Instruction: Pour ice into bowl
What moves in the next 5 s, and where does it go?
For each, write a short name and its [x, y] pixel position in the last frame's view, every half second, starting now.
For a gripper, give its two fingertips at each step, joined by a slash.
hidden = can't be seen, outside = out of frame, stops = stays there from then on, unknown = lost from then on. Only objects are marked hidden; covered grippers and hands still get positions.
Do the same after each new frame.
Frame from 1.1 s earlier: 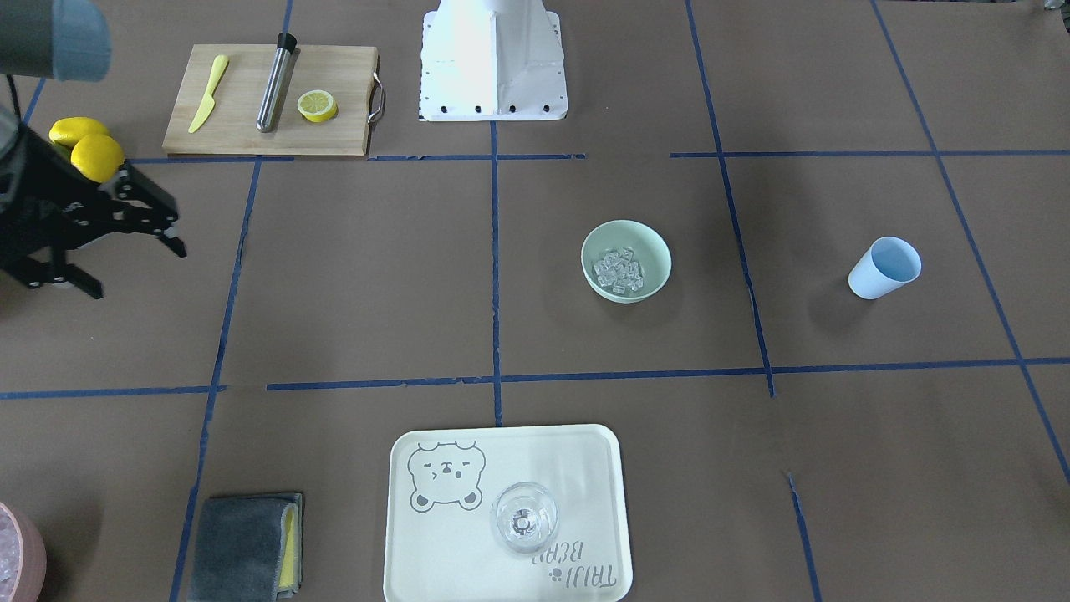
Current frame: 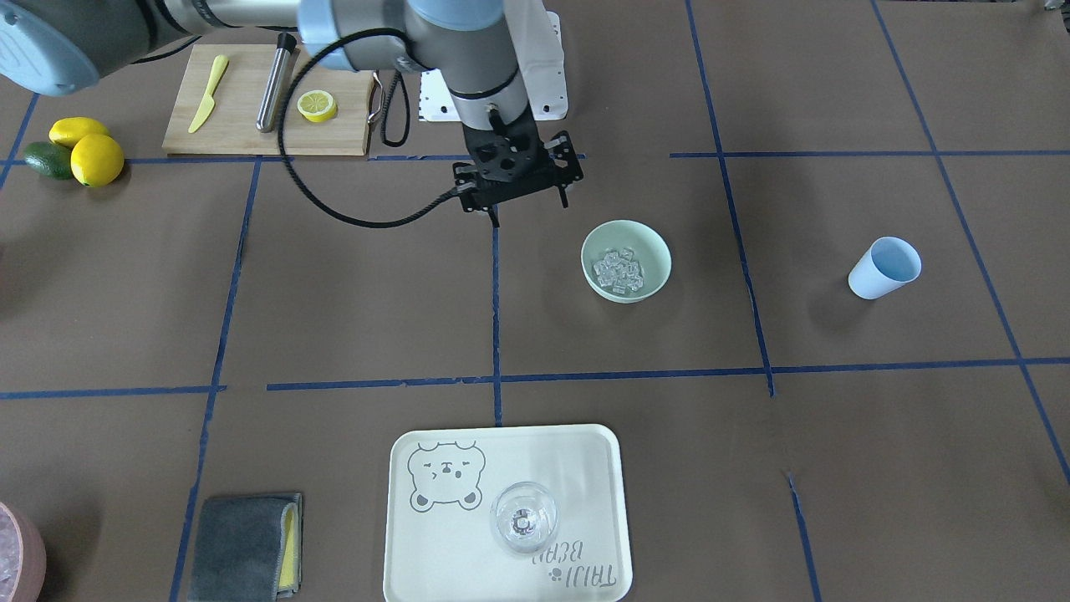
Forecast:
green bowl with ice: [625, 261] [625, 261] [625, 262] [622, 267] [620, 272] [530, 289] [316, 324] [143, 304] [95, 285] [92, 294] [92, 294]
robot's right gripper: [559, 202]/[497, 221] [606, 247]/[550, 258] [596, 259]/[561, 266] [584, 262]/[580, 263] [594, 266]/[591, 267] [512, 307]/[509, 307] [263, 342]/[259, 343] [104, 324]/[101, 325] [55, 304]/[53, 305] [57, 312]/[52, 314] [7, 318]/outside

